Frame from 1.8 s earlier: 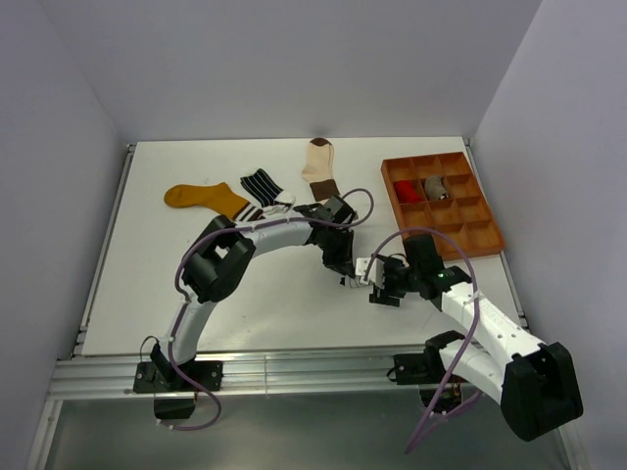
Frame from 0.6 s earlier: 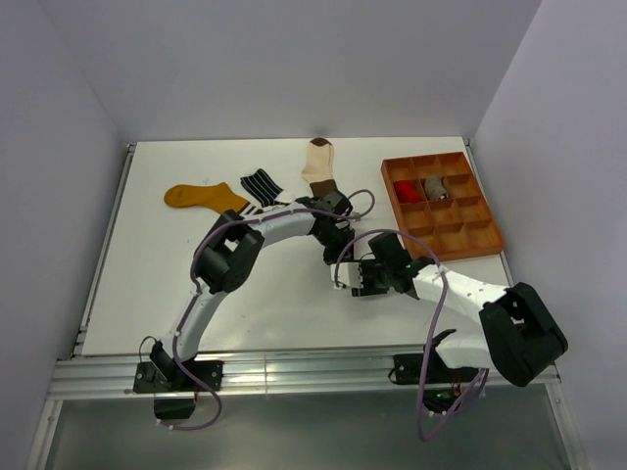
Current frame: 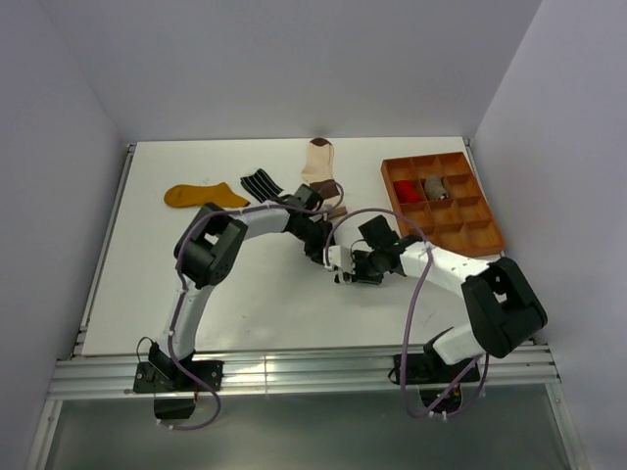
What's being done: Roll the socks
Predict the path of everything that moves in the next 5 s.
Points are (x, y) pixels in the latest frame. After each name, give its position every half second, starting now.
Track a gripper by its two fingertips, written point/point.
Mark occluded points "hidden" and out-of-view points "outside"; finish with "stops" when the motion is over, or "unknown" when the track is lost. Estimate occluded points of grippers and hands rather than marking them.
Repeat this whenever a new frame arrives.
white sock with black stripes: (335, 262) (354, 251) (393, 216) (419, 199) (422, 202) (417, 208) (411, 213) (406, 214) stops
robot's left gripper: (338, 267)/(341, 265) (316, 224)/(320, 222) (311, 228)/(315, 226) (312, 225)/(315, 223) (312, 225)/(315, 223) (311, 226)/(315, 224) (311, 228)/(315, 226) (313, 228)/(316, 226) (315, 232)/(319, 230) (316, 232)/(320, 230) (311, 217)/(324, 215)
robot's right gripper: (359, 280)/(359, 273) (363, 264)/(364, 258) (386, 225)/(390, 221) (427, 202)/(433, 199) (426, 208)/(432, 206) (416, 223)/(421, 220) (408, 227)/(413, 225) (403, 225)/(408, 224) (400, 223)/(405, 223) (402, 220)/(414, 218) (404, 210)/(419, 207)

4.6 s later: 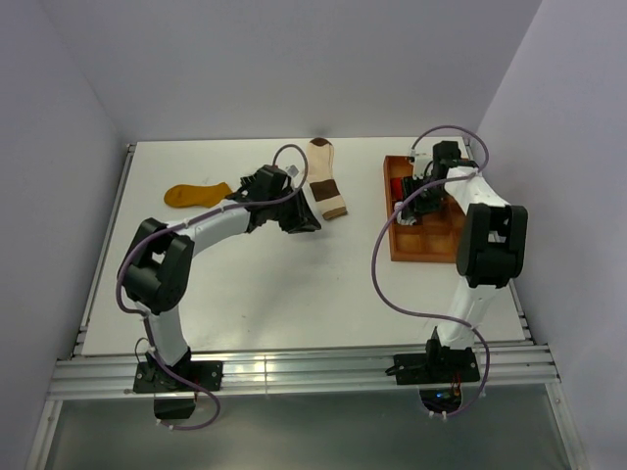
cream and brown sock: (323, 177) (323, 177) (323, 177) (323, 177) (323, 176) (326, 194) (333, 247) (334, 265) (331, 254) stops
robot's left gripper: (315, 229)/(320, 227) (318, 208)/(333, 210) (320, 206)/(334, 216) (326, 200)/(338, 212) (324, 204)/(334, 213) (328, 223)/(332, 226) (334, 288)/(338, 290) (327, 298)/(334, 300) (324, 284)/(332, 284) (328, 258)/(334, 257) (324, 267)/(330, 266)
robot's right gripper: (403, 217)/(416, 214) (404, 210)/(419, 207) (426, 190)/(442, 188) (432, 193)/(448, 192) (433, 197)/(447, 196) (430, 206)/(442, 203) (389, 251)/(397, 238) (372, 290)/(373, 272) (349, 314)/(345, 297) (339, 307)/(335, 294) (328, 302)/(325, 291)

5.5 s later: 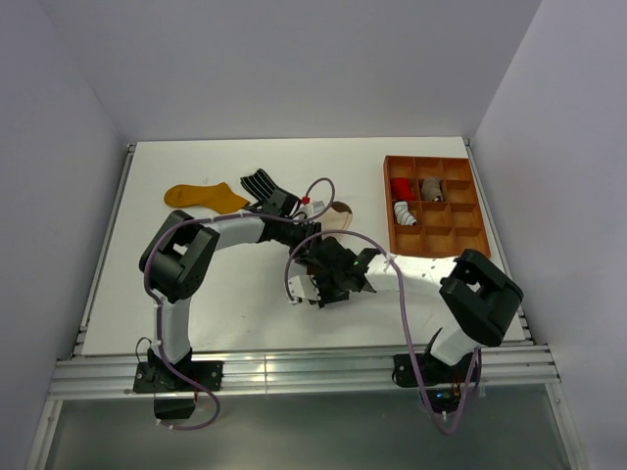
robot's left gripper: (325, 269)/(330, 267) (319, 270)/(324, 268) (315, 260)/(321, 259) (311, 266)/(320, 264) (318, 265)/(326, 265) (329, 279)/(337, 282) (329, 282)/(335, 284) (330, 288)/(330, 288) stops
robot's right gripper: (325, 296)/(325, 296) (334, 294)/(334, 294) (337, 292)/(337, 292) (336, 296)/(336, 296) (338, 290)/(338, 290) (338, 288)/(338, 288) (338, 288)/(338, 288) (336, 287)/(337, 287) (349, 266)/(350, 264) (356, 289)/(357, 278) (339, 305)/(338, 294)

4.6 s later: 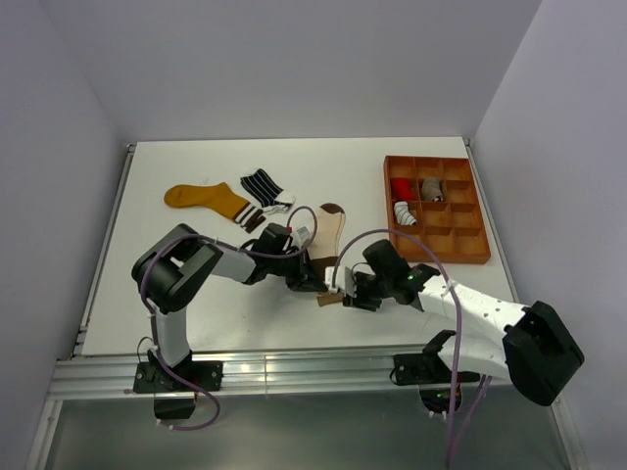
cream and brown sock: (327, 254) (327, 253) (326, 252) (326, 251) (325, 249) (325, 247) (322, 244) stops
robot's left gripper: (326, 289)/(326, 289) (325, 290)/(325, 290) (325, 290)/(325, 290) (324, 289)/(324, 289) (324, 288)/(324, 288) (323, 289)/(324, 288) (312, 282)/(322, 276) (309, 274)/(319, 270) (308, 274)/(320, 272) (311, 276)/(323, 277) (314, 271)/(325, 271)
robot's right gripper: (351, 303)/(350, 292) (339, 306)/(338, 295) (336, 298)/(336, 296) (335, 296)/(335, 296) (332, 279)/(332, 279) stops

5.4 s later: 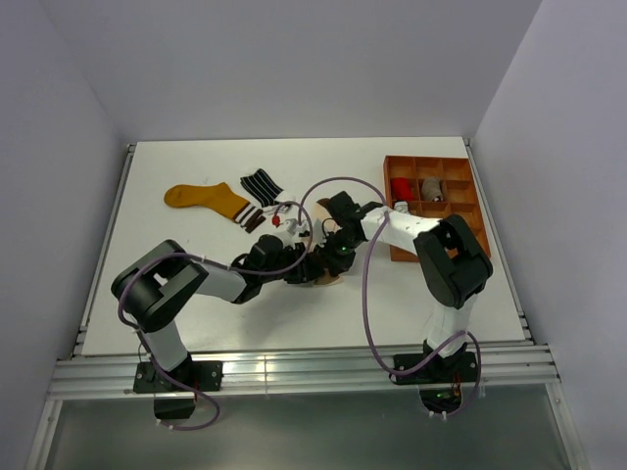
robot's left gripper: (319, 272)/(324, 272) (318, 281)/(327, 282) (323, 279)/(323, 279) (326, 278)/(326, 278) (320, 279)/(320, 279) (312, 283)/(312, 283) (310, 285)/(310, 285) stops
robot's right gripper: (333, 274)/(333, 274) (333, 274)/(333, 274) (333, 274)/(333, 274) (336, 272)/(337, 271) (349, 258)/(352, 251) (337, 292)/(337, 277) (324, 301)/(322, 286) (318, 295)/(315, 281) (317, 294)/(313, 282) (317, 288)/(316, 285) (332, 286)/(332, 284)

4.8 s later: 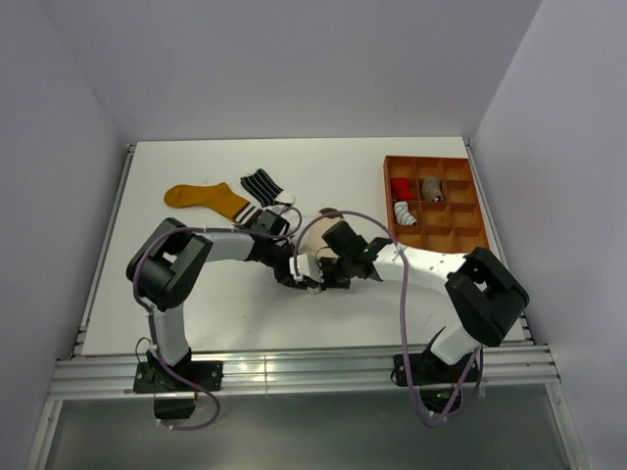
cream and brown sock: (319, 249) (337, 253) (346, 255) (346, 255) (346, 256) (336, 253) (327, 249) (325, 247) (328, 248) stops
robot's left gripper: (312, 288)/(314, 286) (305, 276)/(310, 271) (321, 263)/(326, 257) (333, 254)/(338, 249) (334, 259)/(338, 255) (322, 259)/(326, 255) (315, 261)/(319, 258) (305, 258)/(312, 253) (314, 248)/(321, 246) (332, 260)/(339, 260) (331, 272)/(338, 271)
robot's right gripper: (324, 285)/(324, 283) (340, 288)/(339, 287) (347, 289)/(347, 288) (347, 290)/(347, 289) (347, 290)/(347, 289) (345, 287)/(345, 286) (341, 278)/(341, 278) (340, 276)/(340, 276) (340, 280)/(340, 280) stops

